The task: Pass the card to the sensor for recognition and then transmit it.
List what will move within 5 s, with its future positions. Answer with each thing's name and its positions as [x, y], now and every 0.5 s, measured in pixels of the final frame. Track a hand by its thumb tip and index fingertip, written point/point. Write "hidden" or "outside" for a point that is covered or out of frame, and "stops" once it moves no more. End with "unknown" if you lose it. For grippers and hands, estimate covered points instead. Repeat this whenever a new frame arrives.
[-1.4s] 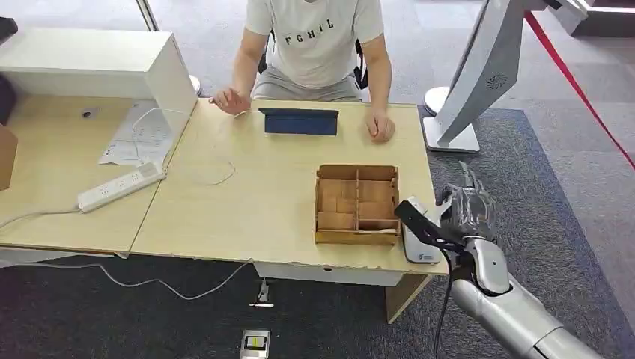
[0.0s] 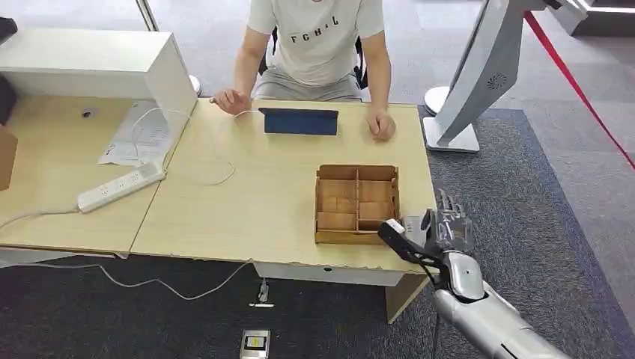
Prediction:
white ID card: [427, 221] [430, 224] [433, 219] [430, 184] [403, 166] [365, 159] [355, 159] [359, 142] [366, 114] [363, 115] [370, 117]
robot hand: [423, 229]/[428, 214] [425, 232]/[430, 218] [427, 226]/[432, 213] [422, 190]/[424, 178] [396, 171]/[397, 156] [360, 166]/[358, 150] [348, 166]/[348, 149] [352, 164]/[355, 139] [360, 160]/[368, 125] [375, 185]/[390, 153] [359, 251]/[377, 199]
human hand on the right: [374, 132]/[381, 138] [374, 132]/[381, 138] [374, 132]/[381, 138] [374, 125]/[380, 131] [367, 108]/[375, 119] [341, 140]/[353, 156] [333, 151]/[344, 171] [345, 133]/[354, 150] [362, 105]/[369, 112] [357, 103]/[364, 113] [370, 117]/[374, 131]

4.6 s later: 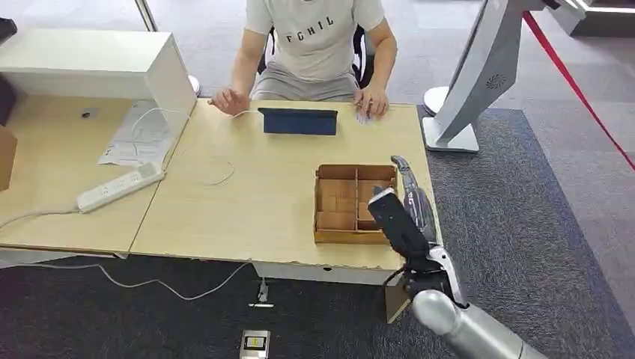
robot hand: [377, 189]/[393, 158] [359, 258]/[376, 203] [362, 277]/[381, 216] [362, 272]/[381, 212] [362, 266]/[375, 206] [367, 256]/[379, 199] [368, 254]/[377, 199] [369, 252]/[376, 198] [372, 252]/[379, 199] stops
human hand on the right: [356, 103]/[363, 114] [374, 118]/[378, 132] [390, 117]/[397, 130] stops

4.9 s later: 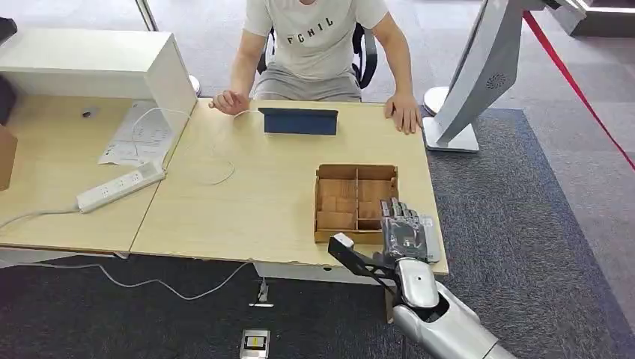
beige card: [378, 231] [378, 231] hidden hidden hidden hidden hidden hidden hidden [366, 101] [372, 108]
robot hand: [376, 253]/[383, 201] [368, 248]/[373, 203] [364, 233]/[375, 199] [362, 229]/[373, 195] [358, 209]/[368, 175] [357, 181]/[365, 146] [352, 145]/[358, 113] [343, 145]/[347, 114] [337, 148]/[341, 118] [345, 173]/[350, 123] [422, 163]/[452, 120]
human hand on the right: [387, 116]/[399, 130] [387, 116]/[399, 130] [387, 116]/[399, 130] [387, 116]/[399, 130] [387, 116]/[398, 130] [384, 112]/[395, 126] [370, 105]/[378, 114] [352, 117]/[363, 137] [354, 125]/[365, 145] [365, 101]/[373, 111] [373, 98]/[378, 105]

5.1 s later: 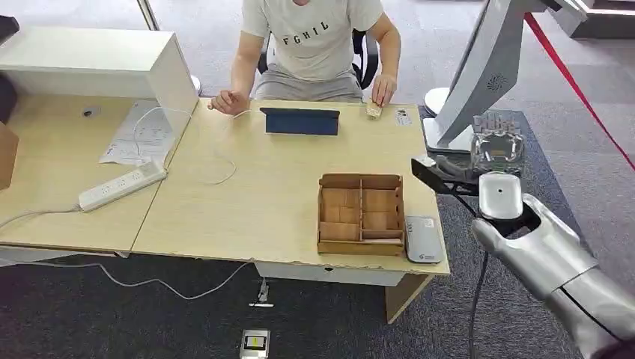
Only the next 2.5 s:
beige card: [374, 109] [368, 115] [369, 117] [368, 117] [365, 115] [361, 112]
human hand on the right: [374, 99]/[379, 106] [362, 106]/[372, 121] [362, 111]/[377, 128] [359, 109]/[371, 126] [354, 101]/[362, 118] [350, 100]/[358, 115]

